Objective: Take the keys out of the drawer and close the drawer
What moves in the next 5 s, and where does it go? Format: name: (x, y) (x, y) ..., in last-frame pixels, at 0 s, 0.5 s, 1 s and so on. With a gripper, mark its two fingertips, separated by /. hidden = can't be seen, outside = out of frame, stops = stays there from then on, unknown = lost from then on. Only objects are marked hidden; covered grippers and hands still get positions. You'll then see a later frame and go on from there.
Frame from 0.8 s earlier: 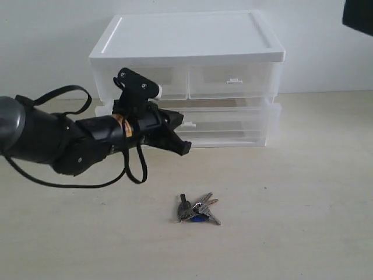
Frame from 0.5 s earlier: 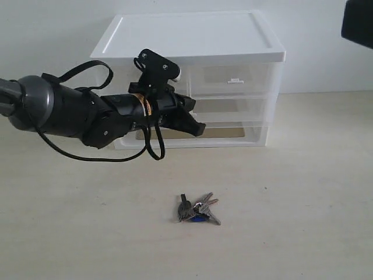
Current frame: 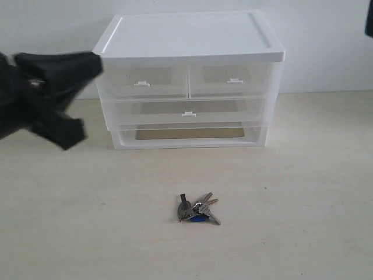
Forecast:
robot's left gripper: (93, 60)/(96, 61) outside outside outside outside outside stops
robot's right gripper: (364, 11)/(364, 11) outside outside outside outside outside outside outside outside outside outside

